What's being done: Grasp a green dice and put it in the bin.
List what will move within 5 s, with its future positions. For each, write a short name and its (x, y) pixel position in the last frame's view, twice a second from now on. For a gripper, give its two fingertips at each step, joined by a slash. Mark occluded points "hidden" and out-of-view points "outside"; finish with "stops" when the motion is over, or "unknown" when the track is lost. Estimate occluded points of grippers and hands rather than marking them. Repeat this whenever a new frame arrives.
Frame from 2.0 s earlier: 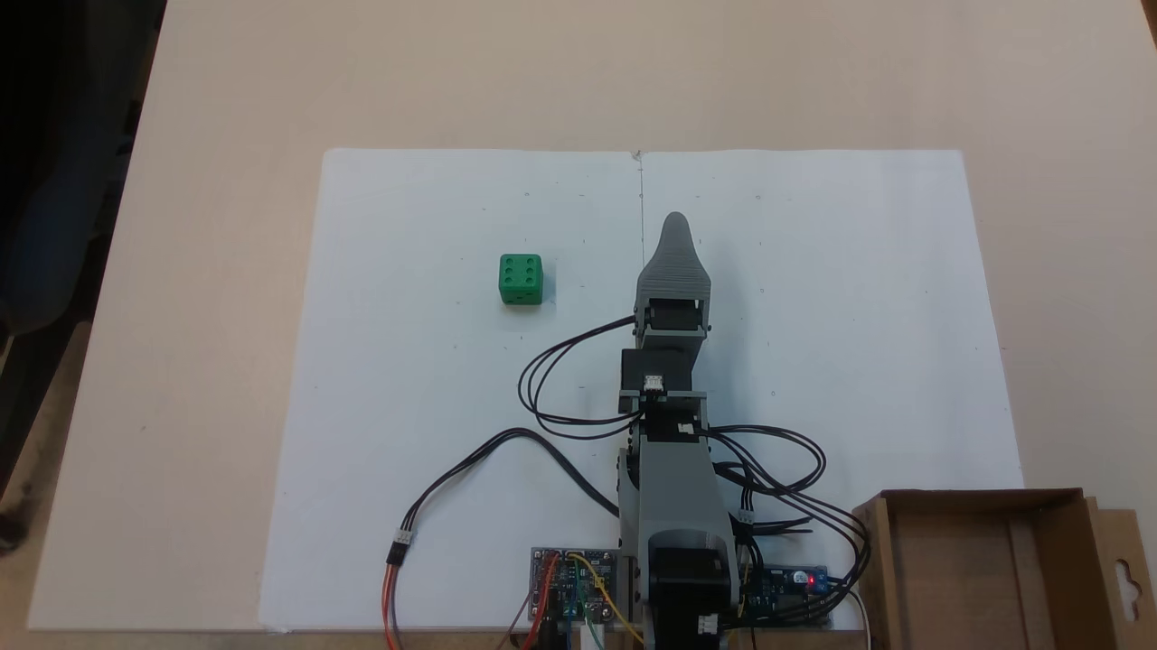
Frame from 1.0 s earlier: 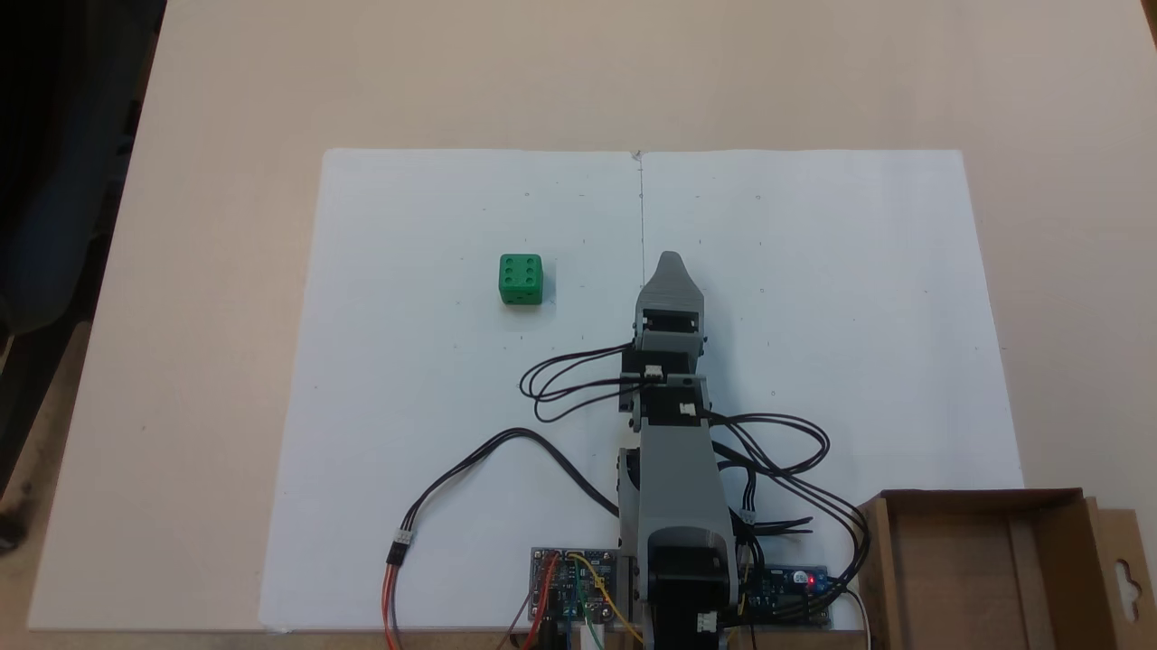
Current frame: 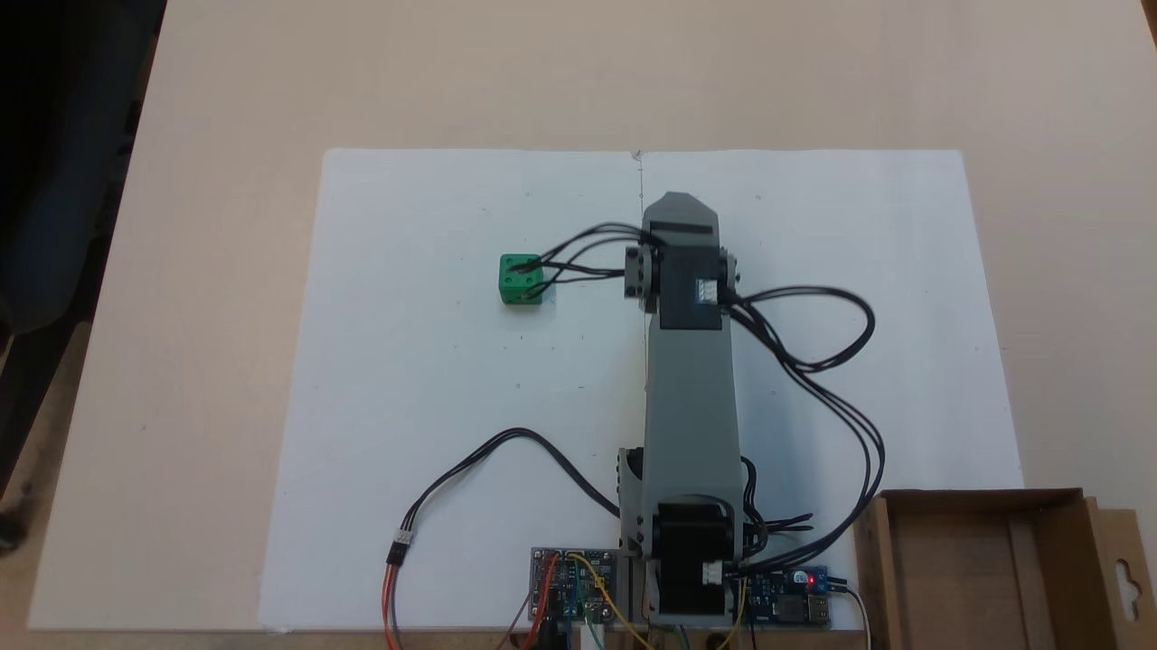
gripper: (660, 172)/(660, 241) (624, 203)/(635, 272) (502, 230)/(557, 275) (445, 213)/(505, 249) (446, 228)/(508, 258) (449, 245)/(509, 271) (445, 230)/(503, 257) (445, 235)/(502, 260) (451, 231)/(508, 257) (447, 257)/(504, 279) (451, 268)/(507, 288)

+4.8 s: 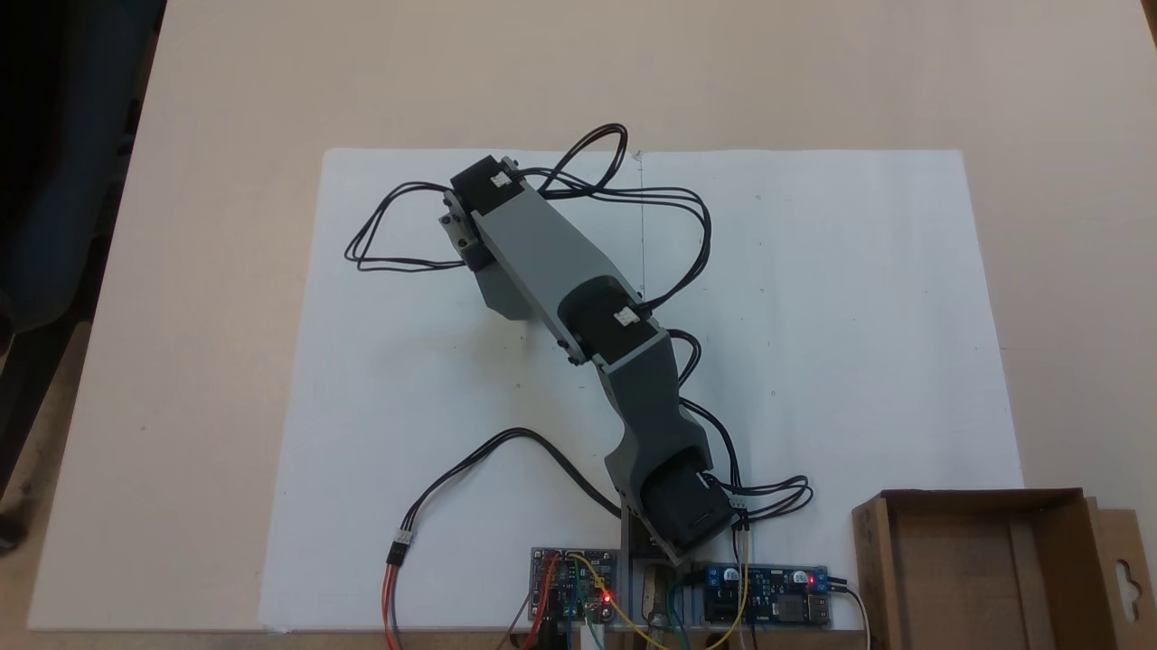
gripper: (448, 264)/(505, 284) (454, 271)/(510, 291) (458, 272)/(512, 291) (477, 275)/(513, 289) (485, 276)/(512, 286) (471, 215)/(500, 230) (501, 202)/(530, 220) (756, 135)/(750, 170) (983, 279)/(946, 296) (1097, 583)/(1055, 558) (1154, 628)/(1075, 578)

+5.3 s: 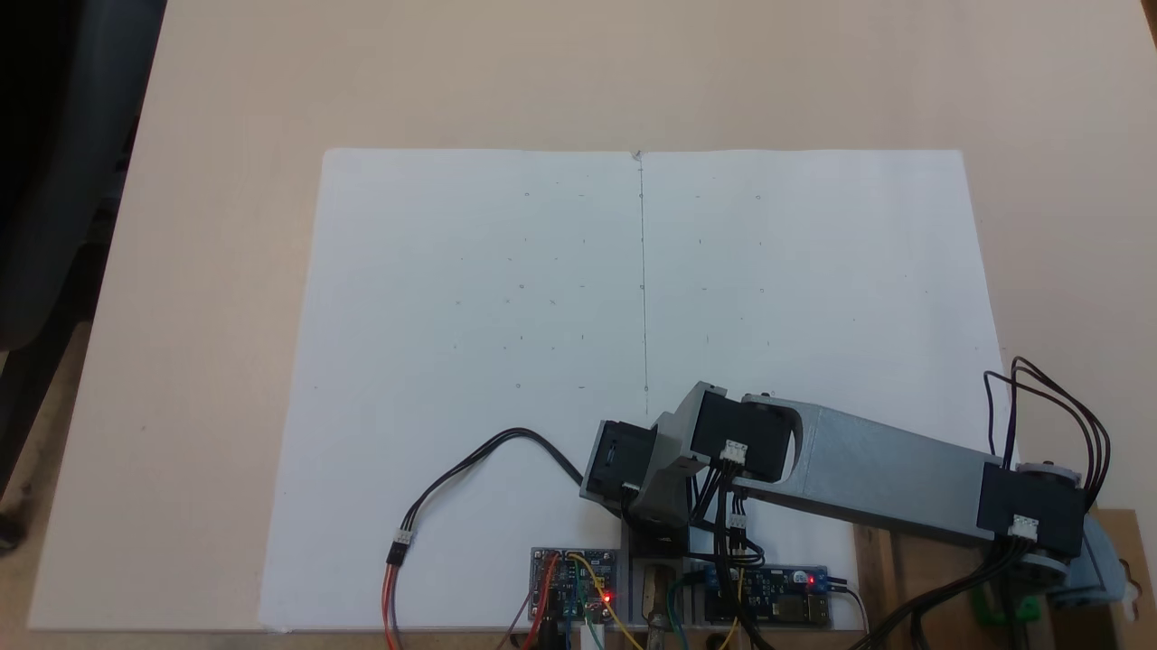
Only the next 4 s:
gripper: (1154, 632)/(1074, 581) (1120, 460)/(1030, 442) (917, 169)/(863, 224) (716, 61)/(706, 132) (627, 92)/(631, 157) (642, 148)/(642, 207) (670, 202)/(665, 253) (677, 194)/(671, 230) (690, 200)/(683, 218)

